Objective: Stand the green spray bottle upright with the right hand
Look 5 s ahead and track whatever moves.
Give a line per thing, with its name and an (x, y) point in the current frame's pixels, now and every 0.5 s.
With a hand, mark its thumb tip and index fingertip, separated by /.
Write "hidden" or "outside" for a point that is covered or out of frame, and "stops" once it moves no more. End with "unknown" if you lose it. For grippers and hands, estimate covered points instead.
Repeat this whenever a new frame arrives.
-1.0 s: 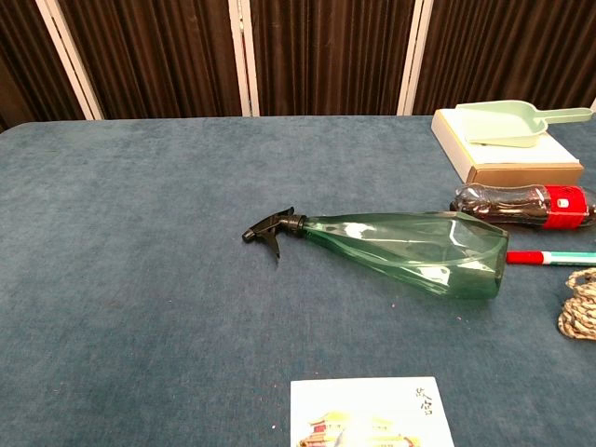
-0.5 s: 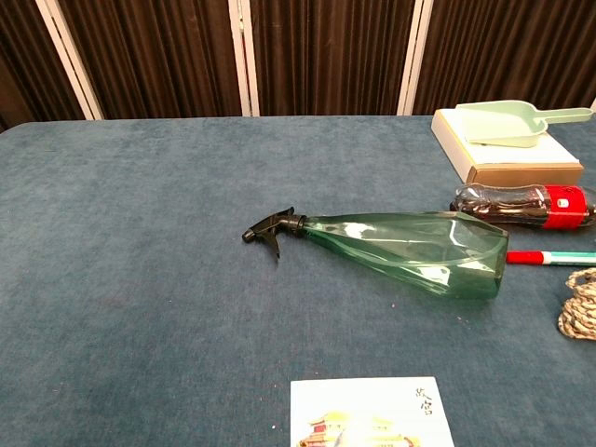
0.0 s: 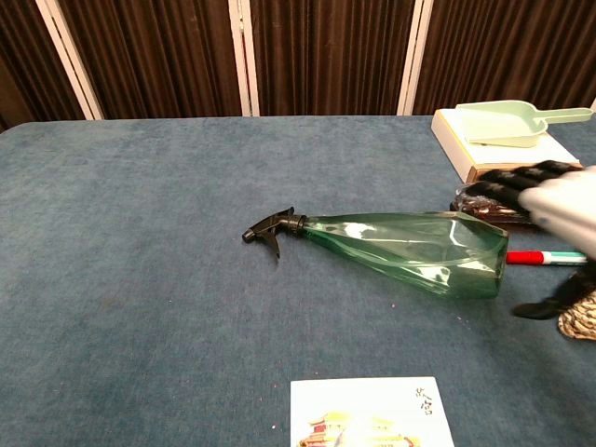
green spray bottle: (398, 249) (398, 249) (399, 249) (408, 248) (380, 230) (324, 189) (304, 124) (350, 103) (363, 137) (362, 155) (359, 166)
right robot hand: (514, 311)/(467, 190) (388, 290)/(349, 184) (366, 280)/(330, 188) (364, 285)/(327, 190) (337, 260)/(304, 165) (280, 208)/(268, 106) (261, 108)/(292, 28) (319, 58)/(374, 18) (336, 98)/(388, 54) (334, 118)/(386, 71) (328, 133)/(382, 82)

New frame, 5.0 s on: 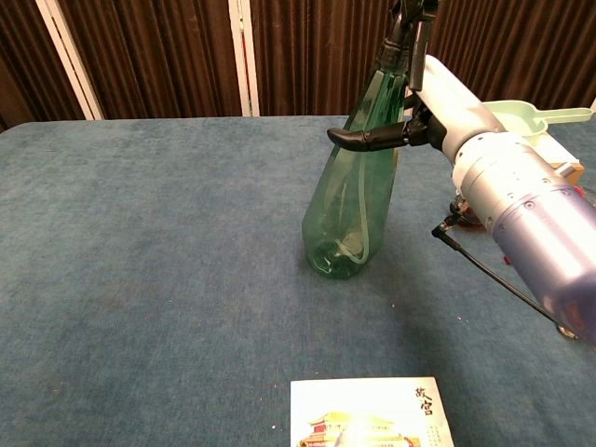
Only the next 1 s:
green spray bottle: (359, 166) (351, 170) (343, 170)
right robot hand: (328, 133)/(382, 82) (319, 152)/(374, 67) (314, 156)/(376, 50)

